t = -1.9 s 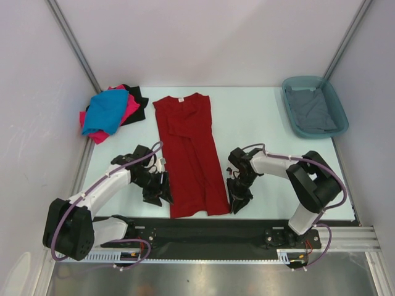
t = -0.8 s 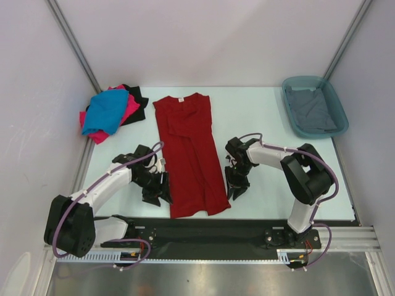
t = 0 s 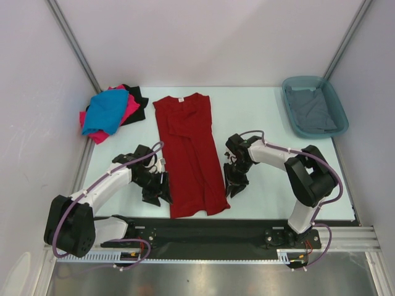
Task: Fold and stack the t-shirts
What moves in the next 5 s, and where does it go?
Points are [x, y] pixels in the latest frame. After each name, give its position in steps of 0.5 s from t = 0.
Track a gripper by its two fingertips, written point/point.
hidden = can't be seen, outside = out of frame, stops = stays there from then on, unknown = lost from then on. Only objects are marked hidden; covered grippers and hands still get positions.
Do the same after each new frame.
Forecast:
robot's left gripper: [160, 205]/[172, 203] [160, 205]/[171, 203] [160, 205]/[171, 203] [160, 204]/[171, 202] [167, 188]/[178, 186] [160, 197]/[175, 196] [168, 207]/[180, 206] [178, 209]/[178, 209] [170, 210]/[170, 210] [163, 193]/[183, 194] [157, 163]/[180, 164]
robot's right gripper: [226, 196]/[231, 196] [227, 202]/[231, 202] [228, 209]/[228, 209] [234, 208]/[240, 208] [222, 176]/[229, 176] [221, 175]/[227, 174] [222, 176]/[228, 175] [224, 183]/[230, 182] [222, 184]/[227, 184] [217, 178]/[223, 178] [205, 178]/[211, 177]

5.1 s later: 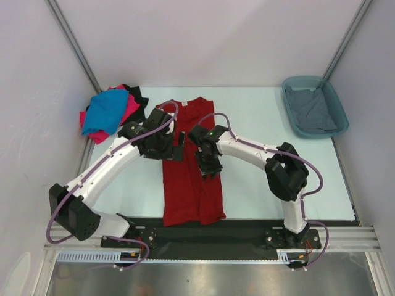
robot's left gripper: [159, 158]/[181, 160] [177, 168]/[196, 169] [193, 194]/[209, 193] [195, 200]/[207, 201] [203, 198]/[210, 198] [201, 197]/[210, 198] [200, 200]/[202, 201] [200, 201]/[200, 201] [187, 205]/[201, 207] [182, 165]/[203, 166] [162, 134]/[181, 129]
robot's right gripper: [206, 179]/[212, 178] [240, 150]/[247, 151] [247, 154]/[255, 156] [250, 163]/[258, 165] [248, 163]/[255, 164] [247, 164]/[254, 165] [247, 164]/[254, 165] [247, 164]/[254, 165] [245, 167]/[253, 168] [230, 148]/[237, 150] [210, 119]/[217, 121]

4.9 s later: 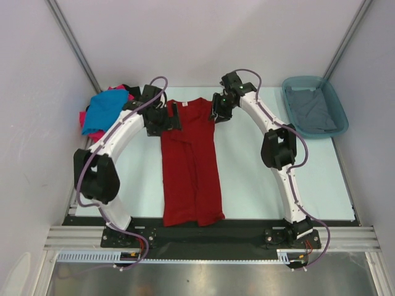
dark red t-shirt: [191, 161] [191, 161] [190, 161] [190, 161] [190, 162] [194, 157] [201, 149] stops
robot's left gripper: [162, 134]/[181, 130] [155, 131]/[171, 123] [162, 124]/[174, 113] [160, 119]/[170, 108] [158, 125]/[169, 113] [159, 123]/[170, 112] [162, 122]/[173, 111] [166, 127]/[179, 118] [161, 171]/[177, 163] [158, 188]/[174, 180] [159, 193]/[175, 184]
robot's right gripper: [210, 120]/[216, 122] [218, 114]/[225, 119] [217, 109]/[221, 116] [209, 111]/[212, 118] [204, 121]/[204, 121] [217, 114]/[217, 114] [232, 104]/[236, 110] [238, 114]/[246, 120] [240, 155]/[249, 161] [235, 180]/[245, 185] [236, 177]/[247, 182]

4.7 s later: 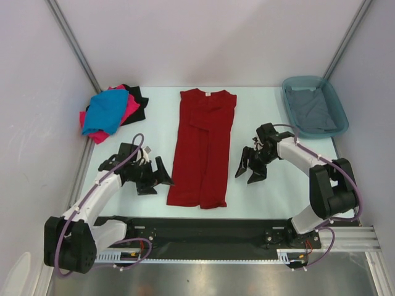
robot's left gripper: [157, 192]/[173, 184] [161, 182]/[176, 174] [162, 180]/[177, 172] [162, 181]/[177, 172] [162, 195]/[177, 186] [160, 203]/[176, 195] [161, 201]/[177, 192] [166, 199]/[178, 192] [172, 196]/[172, 196] [172, 196]/[172, 196] [174, 185]/[174, 185]
robot's right gripper: [236, 176]/[247, 182] [230, 150]/[242, 158] [232, 168]/[245, 174] [227, 170]/[241, 176] [224, 186]/[236, 191] [222, 203]/[235, 208] [215, 199]/[227, 204] [212, 199]/[221, 203] [216, 202]/[223, 205] [223, 211]/[223, 211] [222, 193]/[222, 193]

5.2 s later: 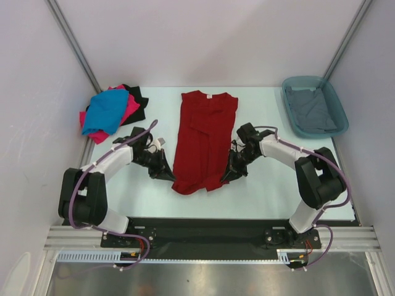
dark red t-shirt: [204, 141] [206, 135] [206, 131] stops
robot's left gripper: [176, 179]/[176, 179] [183, 155]/[183, 155] [187, 144]/[187, 144] [184, 140]/[184, 140] [174, 137]/[185, 126] [173, 131]/[184, 120] [186, 140]/[197, 130] [189, 140]/[200, 129] [190, 141]/[202, 130] [191, 150]/[204, 141] [191, 145]/[204, 136]
robot's right gripper: [222, 182]/[222, 182] [218, 162]/[218, 162] [221, 148]/[221, 148] [224, 147]/[225, 147] [228, 126]/[237, 137] [219, 132]/[223, 136] [219, 146]/[219, 146] [219, 142]/[219, 142] [222, 130]/[222, 130] [225, 131]/[225, 131] [225, 139]/[225, 139]

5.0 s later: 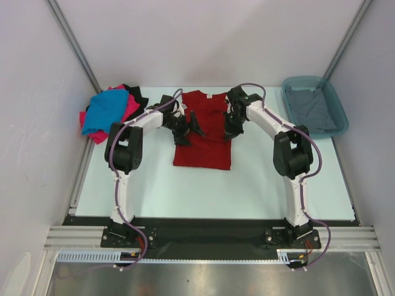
dark red t-shirt: [206, 130] [206, 130] [206, 130] [207, 128] [208, 128] [208, 128] [208, 128] [208, 128] [208, 128] [208, 130] [212, 139]
robot's left gripper: [191, 145]/[204, 136] [191, 144]/[204, 135] [191, 142]/[204, 133] [190, 144]/[203, 135] [189, 144]/[203, 136] [179, 153]/[194, 146] [184, 163]/[197, 154] [186, 163]/[198, 154] [186, 164]/[198, 155] [191, 163]/[191, 163] [187, 171]/[187, 171]
robot's right gripper: [225, 140]/[225, 140] [225, 147]/[225, 147] [225, 145]/[225, 145] [224, 129]/[224, 129] [232, 117]/[239, 118] [242, 129]/[252, 133] [235, 144]/[243, 150] [231, 151]/[238, 158] [230, 148]/[235, 154] [234, 153]/[234, 153] [232, 171]/[232, 171]

